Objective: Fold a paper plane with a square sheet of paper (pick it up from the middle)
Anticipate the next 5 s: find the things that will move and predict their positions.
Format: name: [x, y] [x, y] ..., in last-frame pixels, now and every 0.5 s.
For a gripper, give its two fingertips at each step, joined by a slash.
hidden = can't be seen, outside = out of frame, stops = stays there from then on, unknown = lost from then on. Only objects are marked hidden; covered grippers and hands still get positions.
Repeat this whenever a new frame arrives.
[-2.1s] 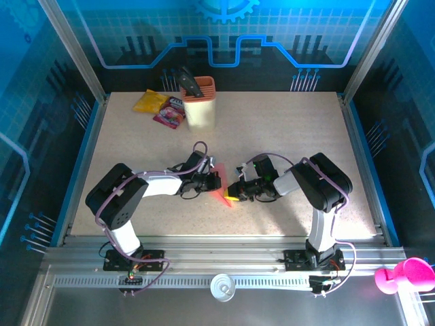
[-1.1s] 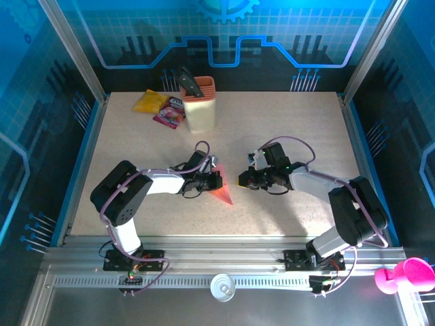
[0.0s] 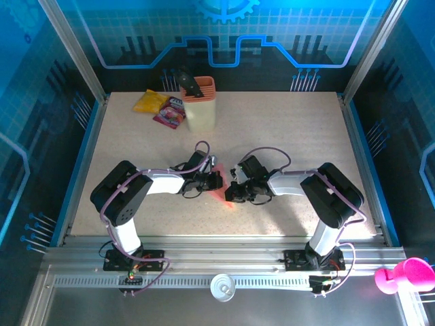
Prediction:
robot's left gripper: [221, 184]/[221, 184] [221, 184]/[221, 184] [222, 181]/[222, 181] [221, 181]/[221, 181] [210, 167]/[211, 167] [200, 159]/[201, 159] [222, 183]/[222, 183] [224, 184]/[224, 184] [225, 184]/[225, 184] [222, 181]/[223, 181] [222, 182]/[222, 182]
robot's right gripper: [225, 200]/[226, 200] [227, 200]/[228, 200] [229, 201]/[229, 201] [230, 202]/[230, 202] [231, 202]/[231, 203] [231, 203]/[231, 203] [231, 203]/[231, 203] [236, 203]/[236, 203] [241, 208]/[242, 208] [250, 215]/[251, 215] [242, 198]/[242, 198]

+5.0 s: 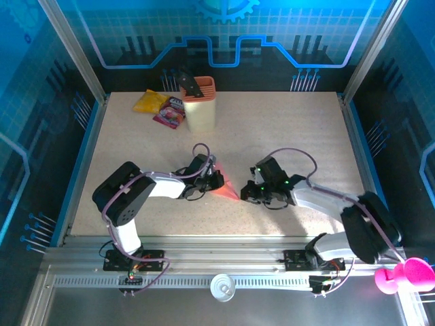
pink folded paper: [219, 181] [219, 181] [219, 181] [219, 180] [215, 179] [210, 176] [202, 168] [220, 185] [220, 185] [217, 188] [205, 179]
robot's left gripper: [222, 182]/[222, 182] [222, 183]/[222, 183] [226, 185]/[227, 185] [231, 188]/[231, 188] [228, 188]/[228, 188] [217, 179]/[217, 179] [210, 174]/[210, 174] [229, 191]/[229, 191] [229, 192]/[229, 192] [224, 189]/[224, 189] [210, 179]/[210, 179]
robot's right gripper: [241, 197]/[242, 197] [232, 197]/[232, 197] [232, 197]/[232, 197] [231, 197]/[232, 197] [232, 197]/[232, 197] [232, 199]/[232, 199] [233, 198]/[233, 198] [240, 198]/[240, 198] [232, 204]/[232, 204] stops

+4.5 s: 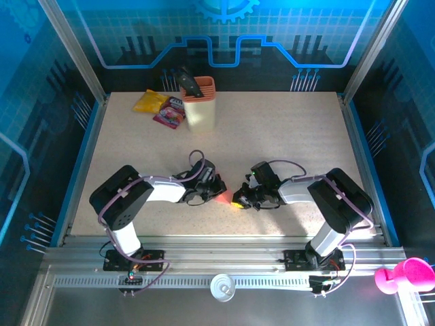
pink folded paper: [217, 188] [205, 179] [209, 183] [214, 186] [219, 190] [217, 190] [212, 187] [215, 187] [218, 187] [220, 187] [222, 186]
robot's left gripper: [224, 189]/[224, 189] [210, 179]/[210, 179] [222, 188]/[222, 188] [225, 189]/[225, 189] [224, 189]/[224, 189] [207, 180]/[208, 180] [193, 173]/[194, 173] [178, 169]/[178, 169] [208, 179]/[208, 179] [211, 179]/[211, 179] [212, 178]/[212, 178]
robot's right gripper: [233, 203]/[233, 204] [233, 204]/[233, 204] [238, 191]/[239, 191] [232, 199]/[232, 200] [235, 202]/[236, 202] [236, 204]/[236, 204] [232, 201]/[232, 201] [232, 199]/[232, 200] [235, 200]/[236, 200] [240, 194]/[247, 195] [244, 203]/[250, 205]

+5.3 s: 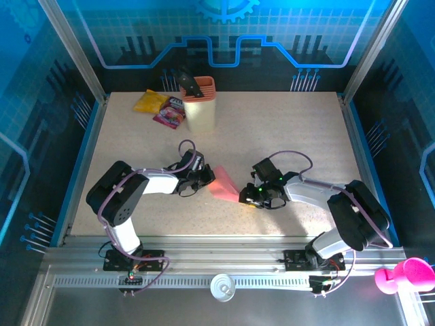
pink folded paper: [223, 186] [224, 186] [224, 186] [226, 182] [239, 168] [252, 153] [271, 127] hidden [248, 179] stops
robot's left gripper: [213, 178]/[213, 178] [213, 178]/[213, 177] [213, 177]/[213, 177] [213, 177]/[213, 177] [213, 177]/[213, 177] [202, 172]/[203, 171] [185, 170]/[191, 166] [179, 174]/[184, 170] [173, 178]/[179, 173] [198, 181]/[205, 178] [241, 186]/[247, 184]
robot's right gripper: [241, 201]/[247, 203] [245, 202]/[252, 205] [242, 200]/[248, 204] [242, 198]/[247, 202] [244, 198]/[246, 200] [252, 185]/[252, 185] [291, 147]/[292, 147] [269, 178]/[269, 178] [224, 199]/[232, 194] [255, 175]/[265, 178] [264, 185]/[271, 190]

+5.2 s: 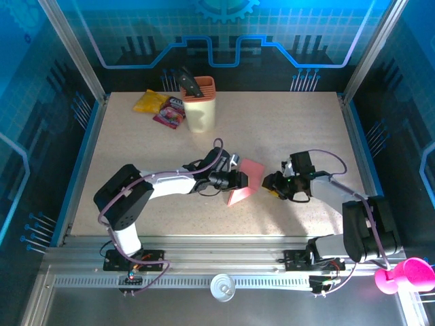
robot's left gripper: [242, 185]/[248, 183] [237, 180]/[242, 179] [237, 175]/[241, 173] [243, 186]/[247, 185] [238, 186]/[242, 184] [237, 185]/[241, 183] [235, 183]/[240, 182] [229, 190]/[238, 193] [230, 193]/[239, 199] [229, 194]/[235, 199] [230, 191]/[237, 196]
robot's right gripper: [263, 186]/[269, 191] [255, 189]/[261, 194] [256, 189]/[262, 193] [256, 188]/[263, 193] [254, 189]/[260, 194] [248, 185]/[253, 189] [250, 187]/[250, 187] stops

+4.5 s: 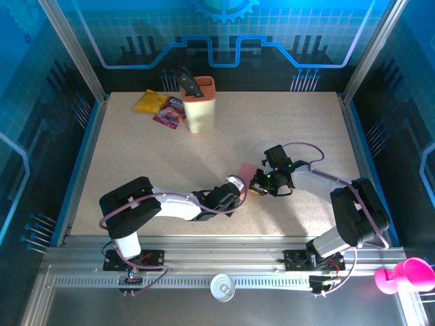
robot's right gripper: [250, 189]/[251, 190] [250, 190]/[250, 190] [250, 190]/[251, 190] [250, 190]/[251, 191] [250, 191]/[250, 191] [250, 190]/[250, 190] [256, 179]/[259, 181] [257, 176]/[260, 177] [240, 172]/[243, 172] [236, 183]/[237, 183] [235, 183]/[236, 184]

